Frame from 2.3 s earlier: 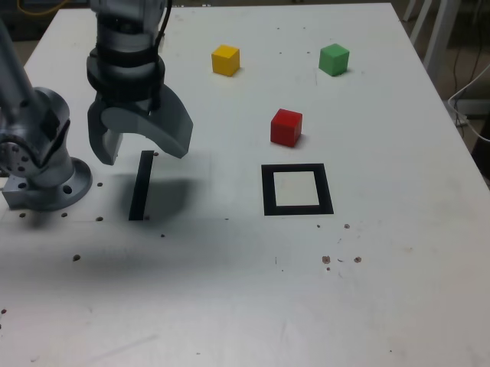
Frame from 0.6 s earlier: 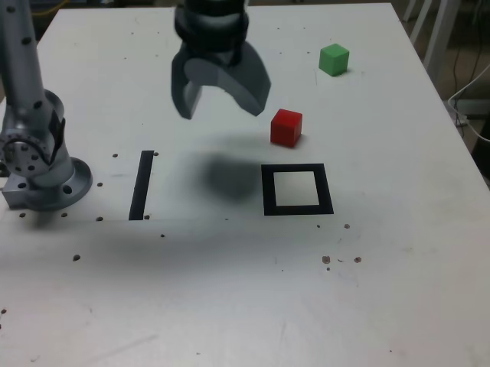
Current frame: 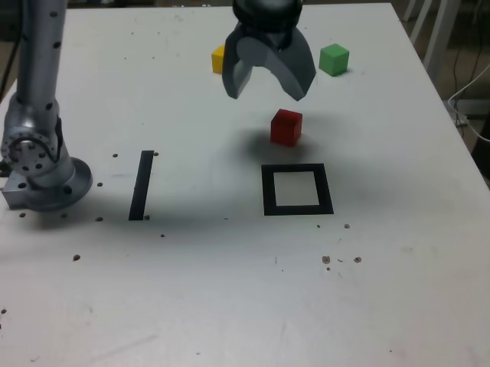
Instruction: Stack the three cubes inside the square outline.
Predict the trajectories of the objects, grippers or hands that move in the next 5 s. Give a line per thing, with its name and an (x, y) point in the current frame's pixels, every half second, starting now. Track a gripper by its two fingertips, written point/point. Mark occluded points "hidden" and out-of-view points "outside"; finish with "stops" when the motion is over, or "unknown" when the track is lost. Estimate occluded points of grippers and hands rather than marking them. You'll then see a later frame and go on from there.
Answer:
red cube: (286, 128) (286, 128) (286, 128) (286, 128) (283, 126) (281, 127) (286, 143) (291, 160) (295, 177) stops
gripper: (300, 114)/(244, 92) (309, 122)/(257, 99) (311, 142)/(261, 119) (301, 155)/(268, 138) (284, 147)/(269, 139) (283, 144)/(267, 136) (292, 163)/(273, 157) (300, 186)/(280, 182) (299, 201)/(280, 196) (334, 210)/(275, 194) (331, 175)/(267, 161)

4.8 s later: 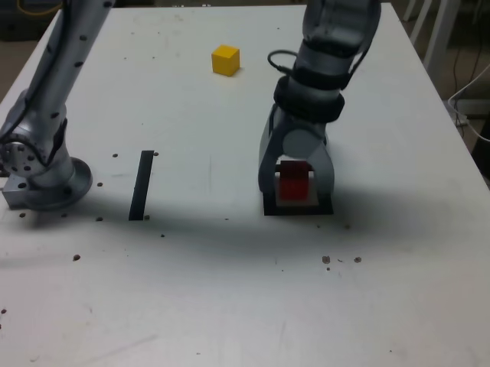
yellow cube: (226, 60) (226, 60) (226, 60) (226, 60) (226, 60) (226, 60) (226, 60) (226, 61) (228, 61) (237, 59) (251, 66)
gripper: (334, 202)/(271, 186) (321, 144)/(259, 131) (290, 99)/(231, 84) (258, 68)/(203, 50) (251, 56)/(200, 36) (252, 63)/(204, 44) (246, 76)/(208, 61) (229, 84)/(212, 78) (230, 85)/(216, 81) (242, 80)/(227, 76) (255, 93)/(238, 88)

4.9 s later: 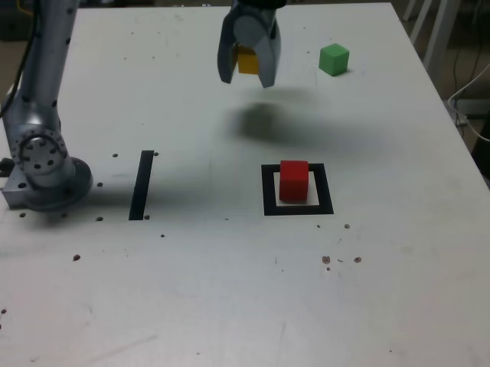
yellow cube: (250, 57) (257, 99) (273, 125) (287, 135) (292, 146) (294, 157) (296, 160) stops
gripper: (254, 87)/(238, 83) (262, 130)/(243, 124) (277, 164)/(255, 158) (292, 172)/(271, 166) (296, 184)/(276, 178) (298, 195)/(277, 189) (341, 207)/(275, 188) (339, 199)/(272, 180) (350, 131)/(285, 120) (351, 79)/(294, 76) (370, 47)/(319, 54)

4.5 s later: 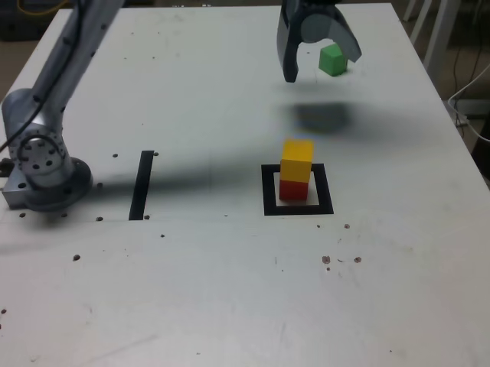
green cube: (334, 60) (334, 60) (334, 60) (334, 60) (332, 60) (331, 61) (329, 60) (327, 55) (311, 59) (291, 77) (282, 100)
gripper: (351, 79)/(294, 76) (370, 47)/(319, 54) (367, 61)/(319, 68) (363, 68)/(319, 75) (345, 77)/(322, 81) (336, 80)/(322, 82) (334, 82)/(321, 83) (334, 76)/(319, 75) (323, 85)/(305, 83) (293, 100)/(272, 97) (290, 130)/(268, 126)

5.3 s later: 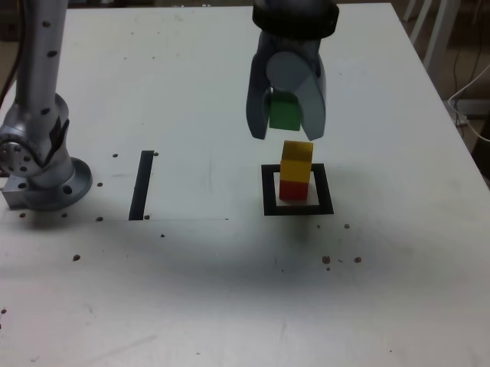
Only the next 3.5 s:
green cube: (286, 109) (293, 119) (296, 128) (298, 137) stops
gripper: (295, 139)/(273, 135) (304, 150)/(282, 146) (306, 159)/(284, 155) (328, 171)/(285, 163) (351, 175)/(278, 160) (339, 141)/(264, 132) (264, 136)/(191, 126) (219, 161)/(149, 150)

